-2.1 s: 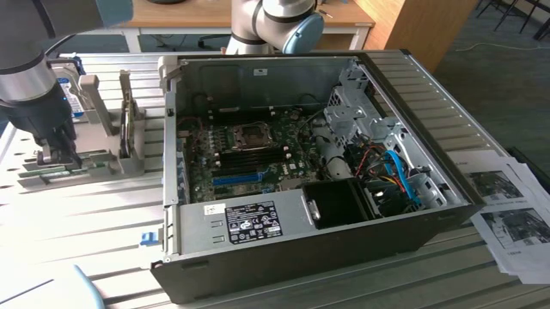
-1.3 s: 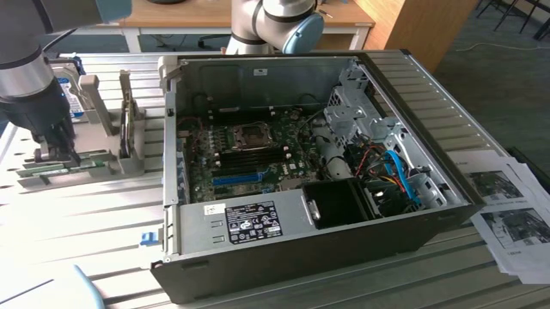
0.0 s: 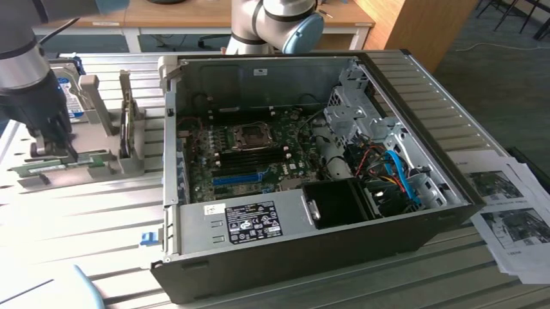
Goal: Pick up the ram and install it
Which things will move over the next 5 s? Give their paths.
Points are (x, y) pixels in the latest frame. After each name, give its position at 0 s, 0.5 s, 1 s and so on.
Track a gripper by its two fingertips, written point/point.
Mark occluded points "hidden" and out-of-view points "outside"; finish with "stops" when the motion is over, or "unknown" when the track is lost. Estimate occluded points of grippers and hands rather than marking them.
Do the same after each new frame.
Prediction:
green RAM stick: (58, 164) (57, 163) (56, 162) (55, 161) (54, 159) (52, 157) (51, 155) (49, 153) (47, 151) (45, 148) (43, 146)
black robot gripper: (68, 163)/(69, 159) (67, 162)/(68, 157) (67, 160)/(67, 156) (66, 159)/(67, 155) (65, 157)/(66, 153) (63, 155)/(64, 151) (62, 153)/(63, 149) (60, 150)/(61, 146) (58, 148)/(59, 144) (56, 146)/(58, 141) (54, 143)/(56, 139)

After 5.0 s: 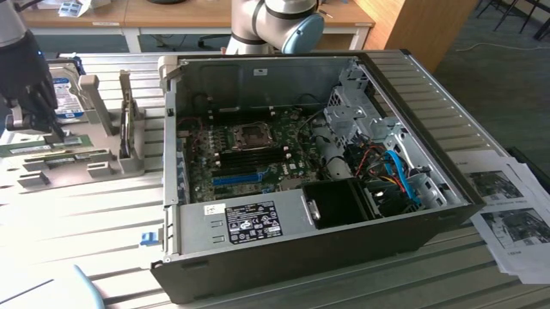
green RAM stick: (43, 146) (41, 143) (39, 141) (36, 138) (34, 134) (31, 130) (28, 127) (26, 123) (23, 119) (20, 114) (16, 110)
black robot gripper: (54, 143)/(56, 139) (52, 140)/(54, 136) (50, 138)/(52, 133) (48, 134)/(49, 130) (45, 131)/(47, 126) (43, 127)/(45, 123) (40, 124)/(42, 119) (38, 120)/(39, 116) (35, 116)/(37, 112) (32, 112)/(34, 107) (29, 107)/(31, 103)

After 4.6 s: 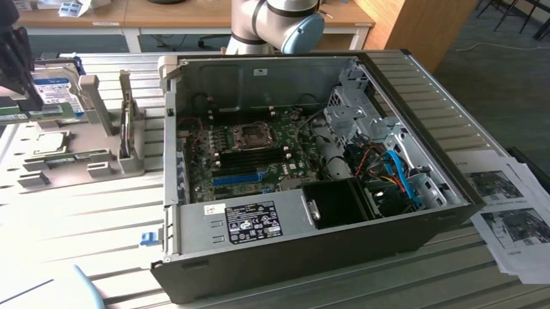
green RAM stick: (19, 113) (16, 110) (13, 106) (10, 102) (7, 99) (4, 95) (2, 93) (1, 90) stops
black robot gripper: (32, 111)/(33, 106) (29, 106)/(30, 102) (25, 102)/(27, 98) (22, 99)/(24, 94) (20, 94)/(22, 90) (17, 91)/(19, 87) (15, 88)/(16, 84) (13, 85)/(14, 81) stops

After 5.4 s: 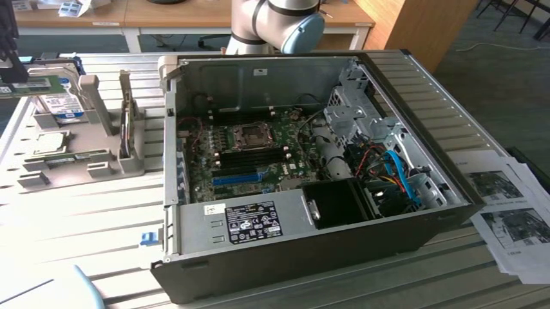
green RAM stick: (2, 88) (6, 87) (11, 87) (16, 86) (21, 86) (26, 85) (31, 85) (37, 85) (43, 84) (48, 84) (54, 84)
black robot gripper: (15, 82)/(17, 78) (21, 82)/(23, 78) (26, 82)/(28, 77) (31, 82)/(33, 77) (37, 81)/(38, 77) (43, 81)/(44, 76) (49, 80)/(50, 76) (55, 80)/(56, 76) (61, 80)/(62, 76) (66, 79)/(67, 75) (72, 79)/(72, 75)

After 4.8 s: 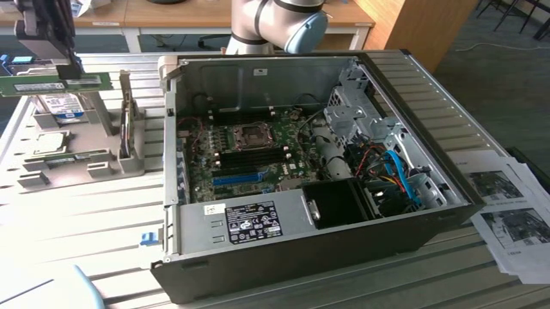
green RAM stick: (52, 84) (57, 83) (62, 83) (67, 83) (72, 83) (77, 82) (83, 82) (89, 82) (95, 82) (101, 82) (108, 81)
black robot gripper: (70, 79)/(70, 75) (75, 79)/(75, 75) (80, 78)/(80, 74) (84, 78)/(85, 74) (89, 78)/(90, 74) (94, 78)/(95, 74) (100, 78)/(101, 73) (106, 77)/(107, 73) (112, 77)/(113, 73) (119, 77)/(120, 73) (125, 77)/(126, 73)

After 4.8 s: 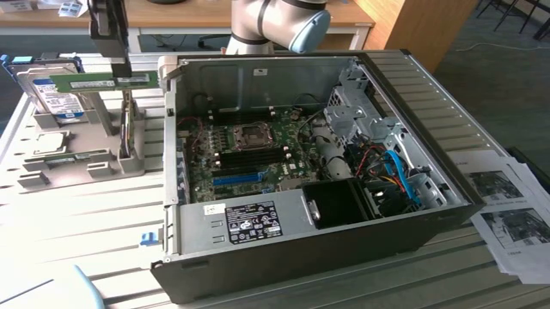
green RAM stick: (105, 82) (112, 81) (119, 81) (126, 81) (133, 80) (141, 80) (150, 80) (157, 79) (165, 79) (173, 79) (182, 78)
black robot gripper: (123, 77)/(124, 73) (129, 77)/(130, 72) (136, 76)/(137, 72) (143, 76)/(144, 72) (151, 76)/(151, 72) (158, 76)/(158, 71) (166, 76)/(166, 71) (174, 75)/(174, 71) (182, 75)/(182, 70) (191, 75)/(191, 70) (199, 74)/(199, 70)

